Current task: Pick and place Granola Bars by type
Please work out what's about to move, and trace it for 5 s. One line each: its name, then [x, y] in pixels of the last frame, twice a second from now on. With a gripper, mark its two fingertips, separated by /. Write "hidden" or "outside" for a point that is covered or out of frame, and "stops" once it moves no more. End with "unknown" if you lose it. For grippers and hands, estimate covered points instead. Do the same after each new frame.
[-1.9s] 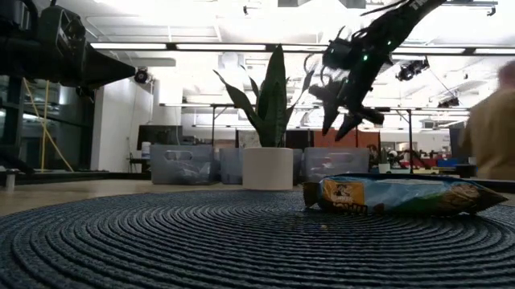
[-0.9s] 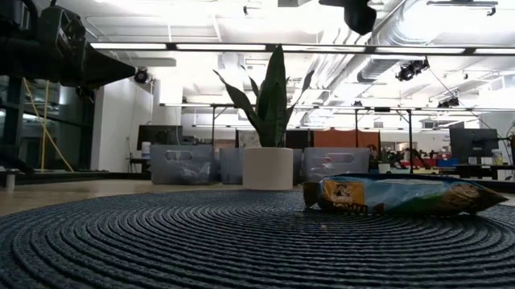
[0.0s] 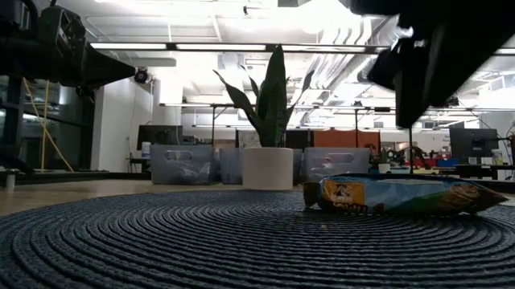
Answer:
blue wrapped granola bar: [402, 196] [402, 196] [402, 196] [396, 196] [389, 195] [410, 195] [417, 192] hidden hidden hidden [328, 75]
round blue woven placemat: [288, 214] [288, 214] [288, 214] [287, 214] [285, 213] [294, 214] [305, 216] stops
right gripper: [409, 124]/[400, 126] [406, 153]/[381, 166] [406, 202]/[383, 194] [401, 214]/[383, 203] [395, 212]/[384, 204] [413, 214]/[399, 205] [422, 213]/[407, 202] outside outside outside [327, 79]/[333, 82]

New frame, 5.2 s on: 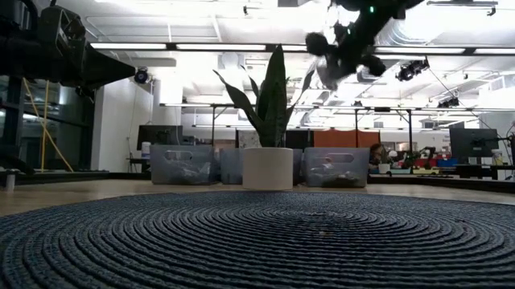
blue wrapped granola bar: [328, 75] [333, 119] [336, 159] [336, 169] stops
right gripper: [327, 79]/[333, 82] [328, 123]/[337, 123] [331, 146]/[339, 146] [328, 137]/[338, 138] [318, 89]/[327, 97] [329, 15]/[340, 21] outside outside outside [414, 0]/[417, 0] [409, 5]/[412, 7]

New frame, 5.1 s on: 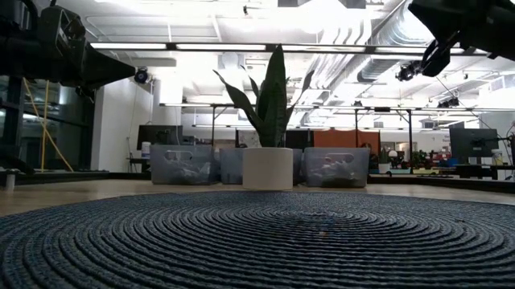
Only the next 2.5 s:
right gripper: [408, 6]/[410, 9] [400, 27]/[402, 29] [394, 78]/[395, 79] [396, 89]/[397, 91] [397, 96]/[398, 97] [397, 96]/[398, 97]

